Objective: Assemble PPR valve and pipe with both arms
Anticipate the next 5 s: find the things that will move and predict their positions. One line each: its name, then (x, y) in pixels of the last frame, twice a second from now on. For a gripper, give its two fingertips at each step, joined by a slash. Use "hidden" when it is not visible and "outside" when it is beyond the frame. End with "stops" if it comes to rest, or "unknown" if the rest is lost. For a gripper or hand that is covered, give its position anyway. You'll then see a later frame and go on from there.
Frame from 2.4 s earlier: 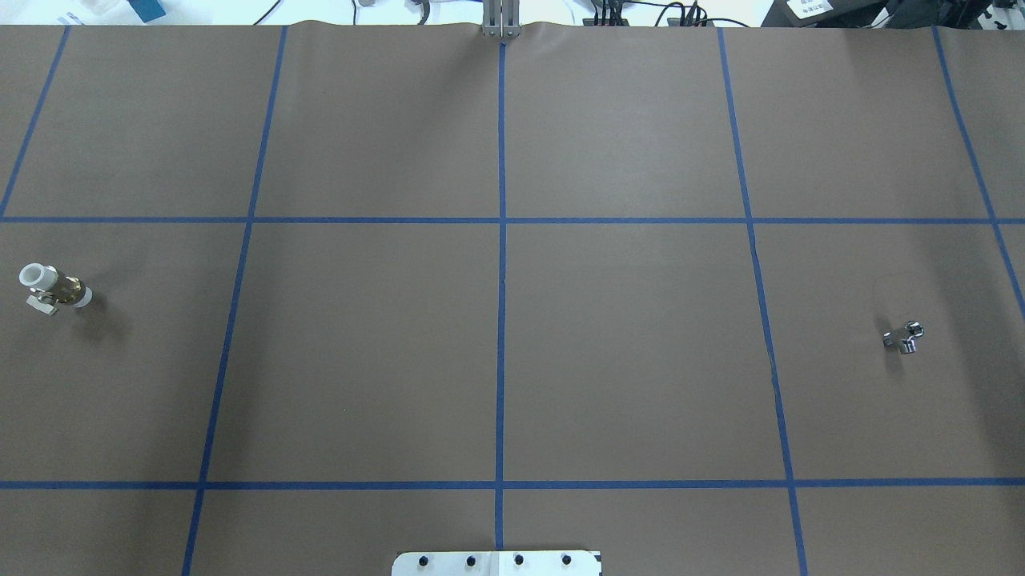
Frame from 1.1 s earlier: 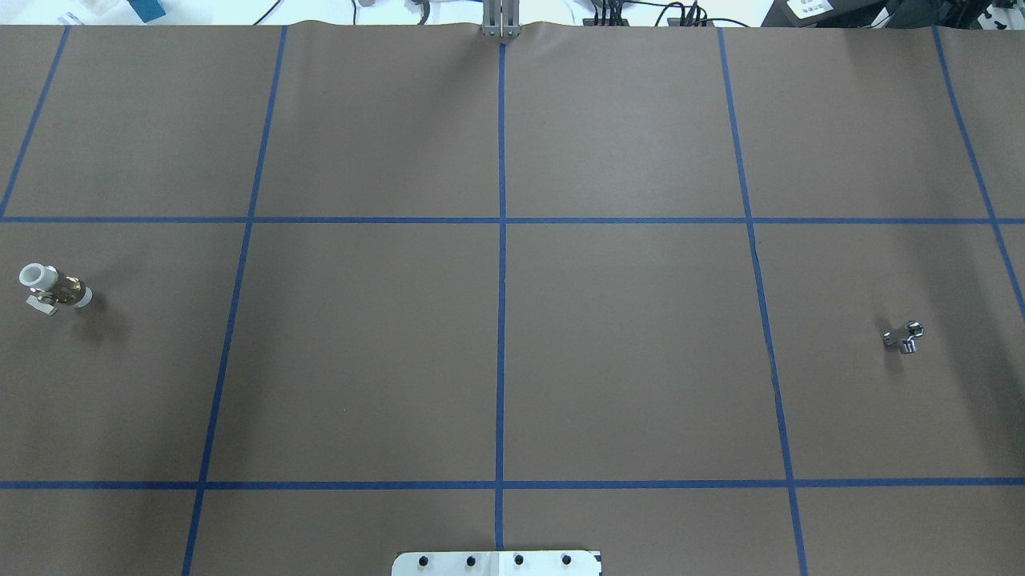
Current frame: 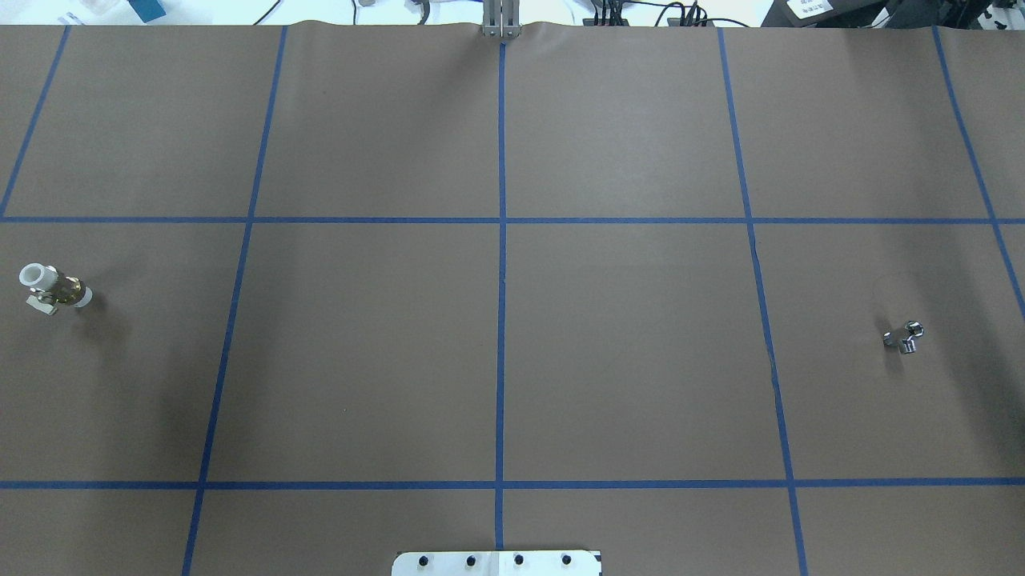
white and brass PPR valve: (56, 290) (56, 290) (56, 290) (56, 290) (56, 290) (61, 288) (97, 277) (133, 266) (255, 276) (372, 293) (453, 294)
robot's left gripper: outside outside/(42, 264) (14, 265)/(72, 276) (21, 268)/(78, 279) (24, 274)/(81, 287) (34, 281)/(76, 290) (51, 282)/(79, 288) (99, 262)/(128, 264) (240, 267)/(272, 265) (358, 292)/(390, 287) (452, 290)/(483, 282)

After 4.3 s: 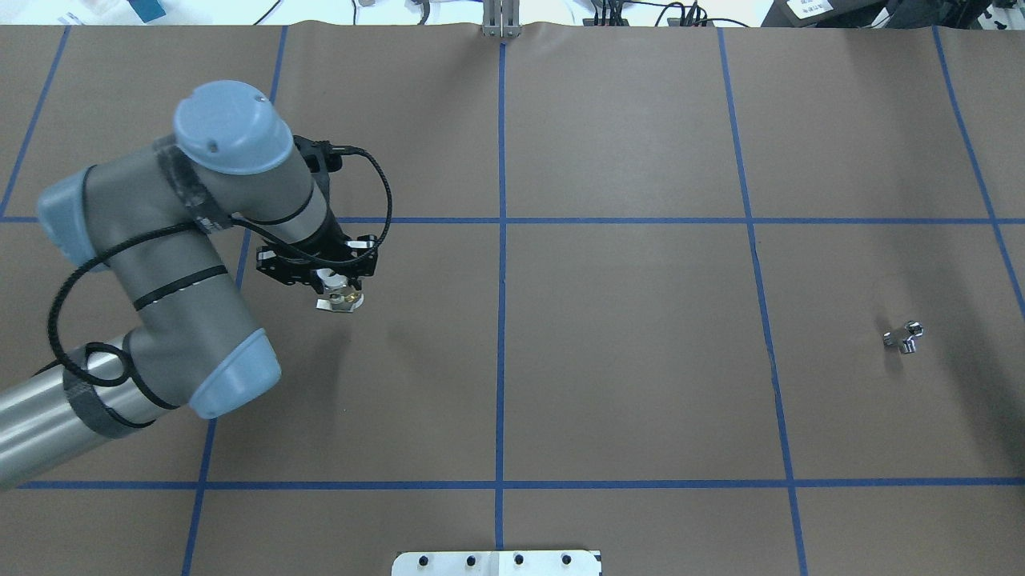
white and brass PPR valve: (339, 293) (436, 294) (476, 293) (501, 292) stops
robot's left gripper: (324, 285)/(357, 282) (422, 292)/(454, 286) (483, 286)/(513, 278) (488, 291)/(516, 284) (486, 291)/(515, 286) (472, 290)/(530, 280) (470, 274)/(533, 262) (372, 283)/(438, 279) (302, 297)/(367, 305) stops
robot's right gripper: outside outside outside outside outside outside outside outside (982, 216)/outside (913, 249)/(970, 262) (876, 303)/(935, 307)

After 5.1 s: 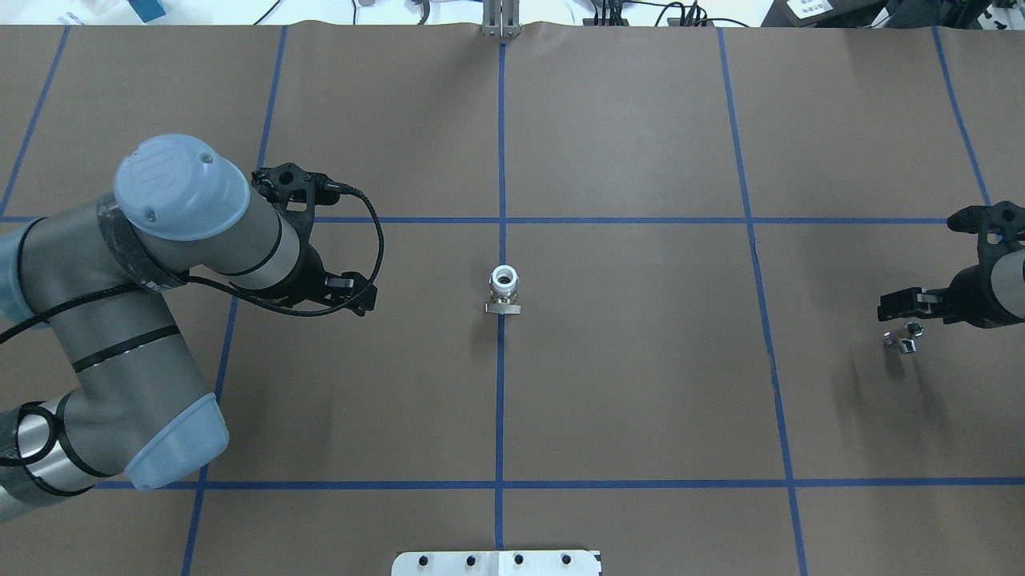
chrome pipe fitting: (903, 338) (903, 338) (903, 338) (903, 337) (891, 322) (848, 270) (784, 234) (673, 237) (563, 239) (496, 235) (495, 241)
robot's left gripper: (297, 299)/(362, 308) (298, 301)/(362, 309) (298, 301)/(362, 309) (298, 301)/(362, 309) (298, 301)/(362, 309) (293, 301)/(358, 309) (262, 297)/(327, 307) (207, 280)/(273, 297) (200, 280)/(265, 298) stops
robot's right gripper: (879, 313)/(939, 316) (884, 326)/(941, 324) (888, 328)/(928, 327) (895, 328)/(914, 328) (897, 317)/(914, 317) (849, 248)/(867, 250) (744, 200)/(765, 205) (634, 210)/(654, 218) (545, 229)/(566, 236) (488, 233)/(506, 240) (496, 242)/(514, 249)

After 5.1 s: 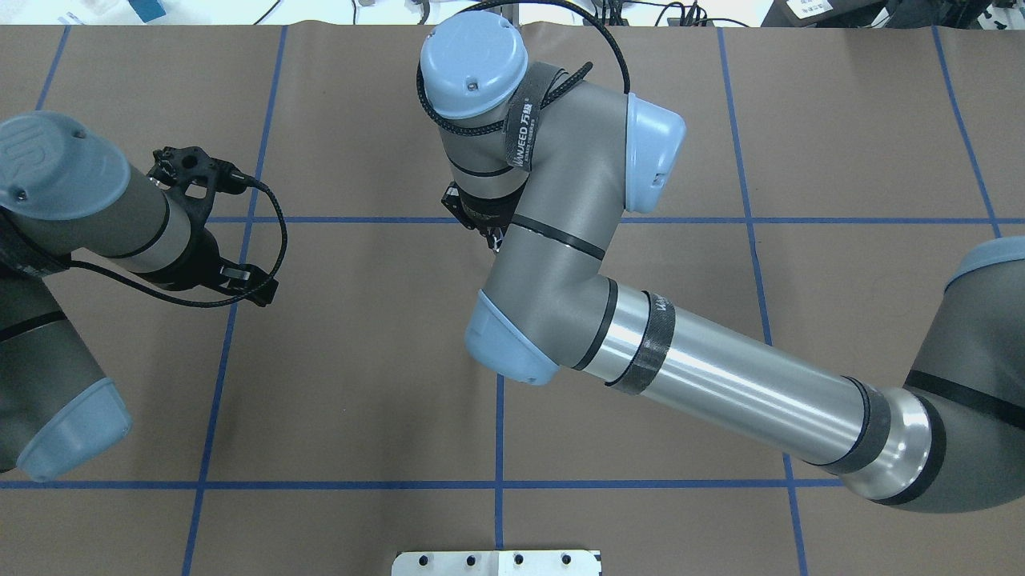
chrome pipe fitting: (498, 243) (501, 251) (503, 256) (505, 258) (506, 259) (506, 261) (506, 262) (506, 265) (505, 271) stops

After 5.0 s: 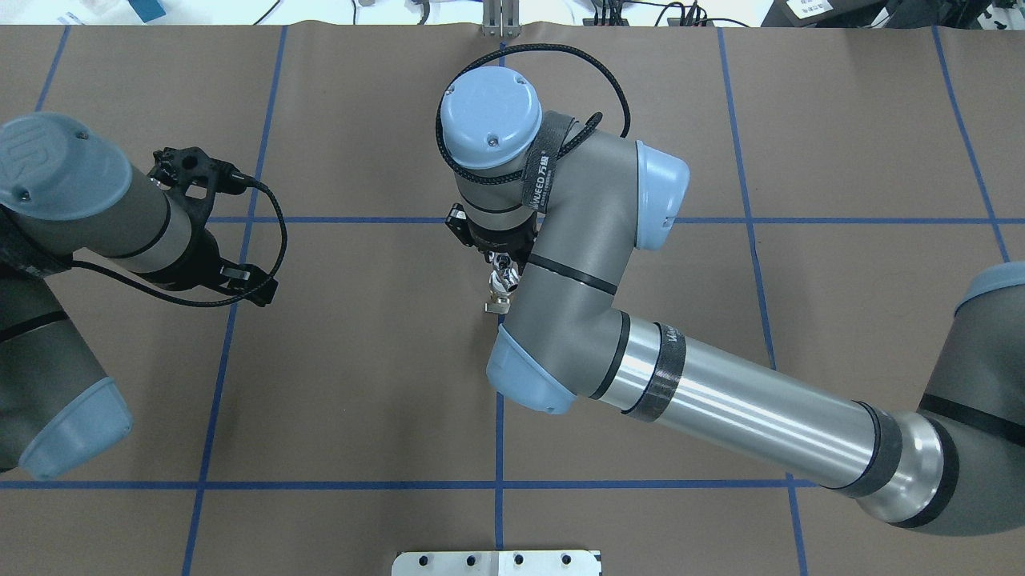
robot's left gripper: (198, 281)/(264, 298) (199, 281)/(264, 298) (194, 276)/(259, 293) (107, 239)/(176, 260) outside/(2, 219) outside outside outside outside outside outside
robot's right gripper: (492, 257)/(521, 268) (486, 253)/(526, 268) (511, 196)/(576, 217) (667, 169)/(733, 175) (817, 180)/(881, 176) (956, 199)/(1019, 186) outside outside outside stops

